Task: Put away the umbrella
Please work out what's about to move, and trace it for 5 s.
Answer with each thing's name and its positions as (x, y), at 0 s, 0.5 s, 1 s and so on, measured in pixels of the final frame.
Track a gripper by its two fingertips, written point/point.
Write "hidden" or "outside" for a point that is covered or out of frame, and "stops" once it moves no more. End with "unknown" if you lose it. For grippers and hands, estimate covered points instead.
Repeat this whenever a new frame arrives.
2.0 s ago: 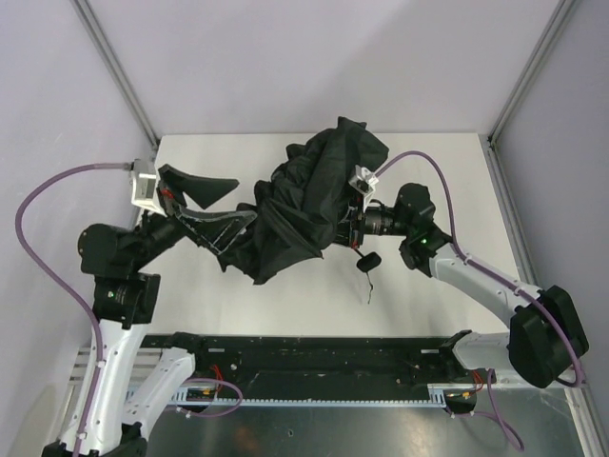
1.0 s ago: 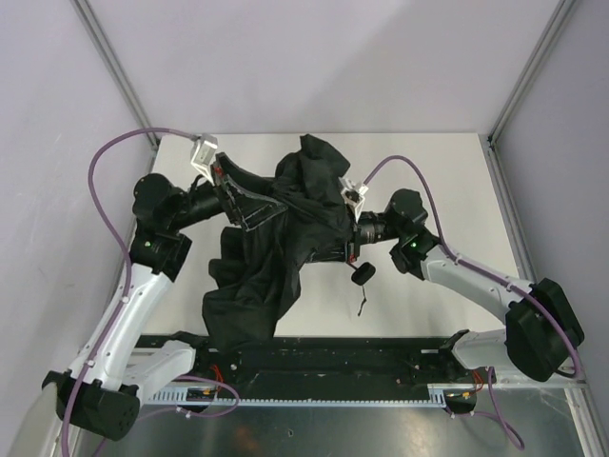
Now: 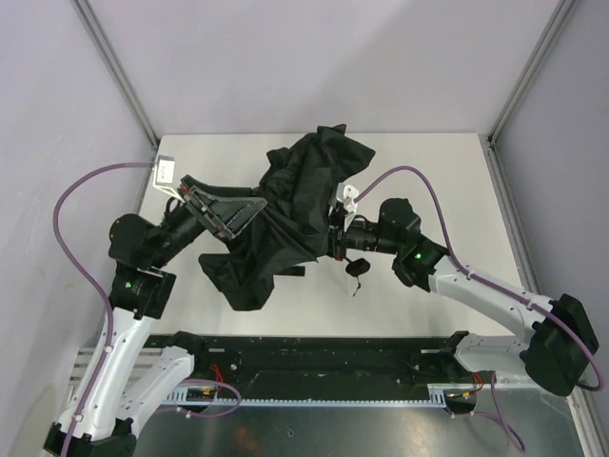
black folding umbrella: (288, 218) (293, 216) (293, 222) (294, 219) (285, 235) (277, 245) (272, 245) (274, 250) (269, 261) (273, 257) (273, 264)
robot's left gripper: (252, 189)/(265, 198) (249, 200)/(266, 214) (264, 201)/(280, 227) (267, 196)/(283, 223) (260, 193)/(279, 219) (282, 211)/(286, 233) (281, 225)/(282, 231) (284, 230)/(284, 235) (281, 249)/(281, 255) (283, 237)/(283, 242) (287, 239)/(288, 244)
robot's right gripper: (299, 239)/(300, 238) (302, 238)/(302, 237) (305, 245)/(306, 244) (307, 245)/(307, 244) (302, 261)/(302, 260) (298, 270)/(298, 269) (301, 263)/(306, 240) (353, 264)/(369, 236) (330, 237)/(340, 216) (301, 248)/(301, 248) (284, 283)/(284, 262)

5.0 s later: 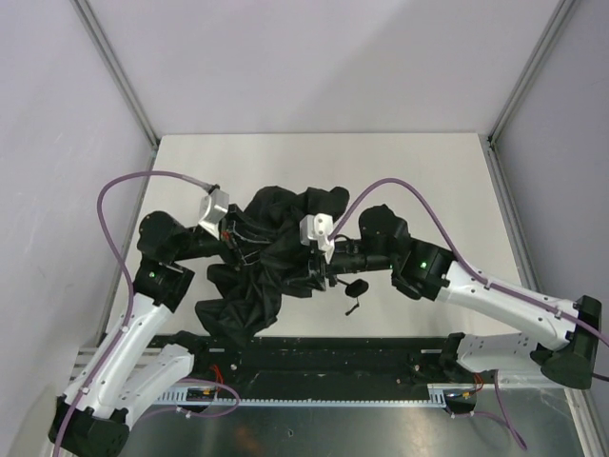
black folding umbrella: (272, 264) (277, 264) (278, 266) (274, 277) (272, 288) (268, 300) (270, 295) (276, 280) (277, 227) (292, 217) (319, 235)
robot's left gripper: (287, 239)/(288, 245) (290, 244)/(290, 249) (290, 249)/(290, 254) (292, 261)/(291, 267) (295, 274)/(293, 281) (292, 289)/(290, 296) (293, 285)/(290, 292) (304, 261)/(302, 270) (302, 172)/(310, 206) (298, 159)/(313, 189) (297, 174)/(313, 184)
robot's right gripper: (284, 279)/(284, 263) (335, 276)/(340, 236) (330, 241)/(336, 218) (303, 272)/(303, 239) (289, 295)/(281, 262) (287, 316)/(268, 288) (284, 318)/(271, 303) (290, 294)/(281, 281) (303, 235)/(302, 226) (315, 217)/(317, 210) (336, 227)/(339, 222)

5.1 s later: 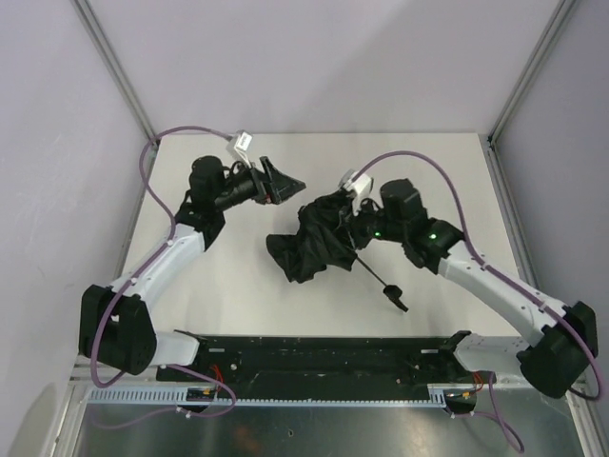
black folding umbrella: (325, 239) (330, 246) (333, 251) (336, 248) (339, 242) (349, 216) (348, 210) (384, 164) (399, 149) (336, 221) (322, 235)
robot's left gripper: (287, 182)/(305, 184) (290, 239)/(312, 236) (296, 250)/(308, 249) (305, 246)/(305, 246) (292, 241)/(307, 240) (301, 211)/(324, 215) (297, 211)/(324, 215) (257, 206)/(282, 217) (240, 236)/(263, 248) (237, 261)/(257, 262) (251, 280)/(270, 265)
robot's right gripper: (330, 234)/(334, 230) (317, 254)/(320, 250) (320, 249)/(323, 246) (323, 245)/(326, 243) (330, 235)/(333, 233) (342, 211)/(346, 209) (346, 203)/(350, 201) (415, 141)/(420, 139) (360, 178)/(362, 175) (320, 260)/(321, 256) (298, 274)/(300, 270)

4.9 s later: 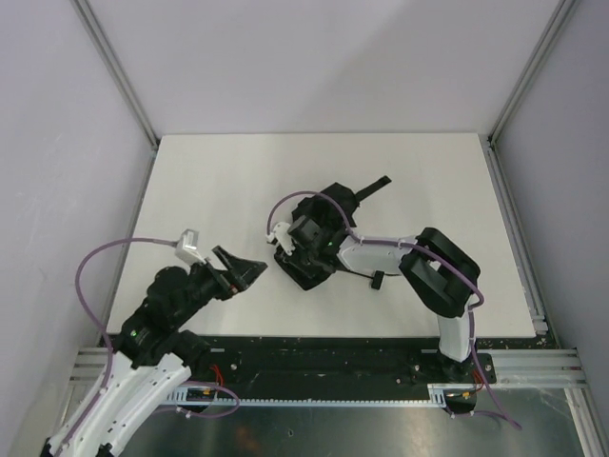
black folding umbrella: (324, 234) (318, 238) (319, 244) (320, 249) stops
robot's left gripper: (246, 272)/(265, 262) (257, 287)/(271, 263) (272, 282)/(283, 256) (279, 274)/(284, 259) (282, 263)/(282, 263) stops
robot's right gripper: (301, 272)/(303, 269) (294, 278)/(295, 275) (294, 286)/(295, 284) (294, 285)/(295, 283) (287, 287)/(295, 281) (318, 225)/(333, 218) (330, 228)/(333, 228) (323, 261)/(327, 259) (303, 264)/(325, 241) (288, 302)/(298, 271) (291, 274)/(293, 271)

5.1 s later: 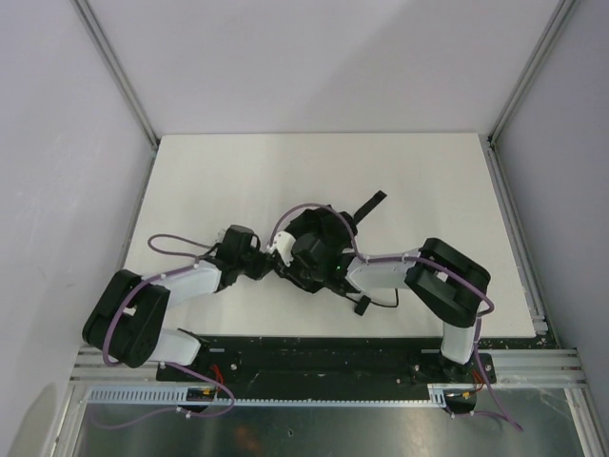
robot's left gripper: (276, 263)/(276, 263) (256, 264)/(274, 242) (260, 292)/(271, 265) (270, 292)/(278, 264) (279, 273)/(280, 268) (279, 274)/(282, 268) (284, 275)/(287, 269) (284, 278)/(287, 272) (283, 276)/(287, 270) (267, 271)/(285, 247) (258, 264)/(271, 239)
robot's right gripper: (291, 273)/(292, 272) (285, 280)/(286, 279) (284, 282)/(284, 282) (282, 283)/(283, 283) (283, 280)/(284, 280) (280, 278)/(288, 277) (291, 270)/(306, 251) (286, 297)/(296, 271) (294, 280)/(295, 278) (292, 278)/(294, 275) (294, 274)/(296, 272)

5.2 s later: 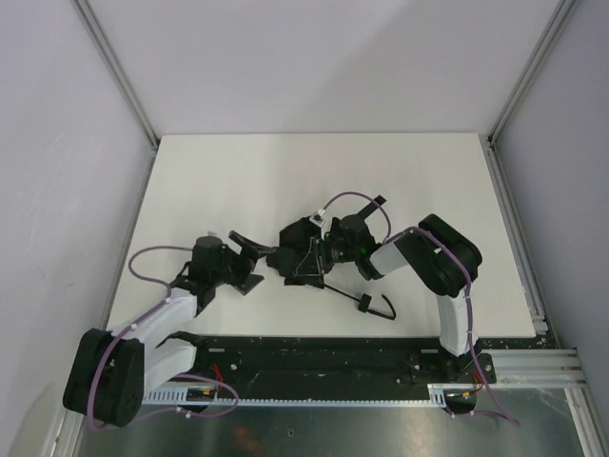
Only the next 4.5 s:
robot's left gripper: (263, 275)/(273, 250) (282, 277)/(291, 251) (289, 265)/(291, 259) (287, 265)/(291, 259) (287, 269)/(291, 262) (287, 269)/(290, 262) (275, 266)/(291, 242) (277, 269)/(291, 244) (289, 271)/(297, 257) (292, 266)/(295, 261)
robot's right gripper: (295, 273)/(297, 272) (296, 275)/(297, 274) (297, 273)/(298, 273) (296, 270)/(310, 263) (284, 277)/(301, 254) (296, 275)/(300, 270) (295, 266)/(297, 266) (299, 272)/(300, 272) (301, 274)/(302, 274) (296, 274)/(304, 274)

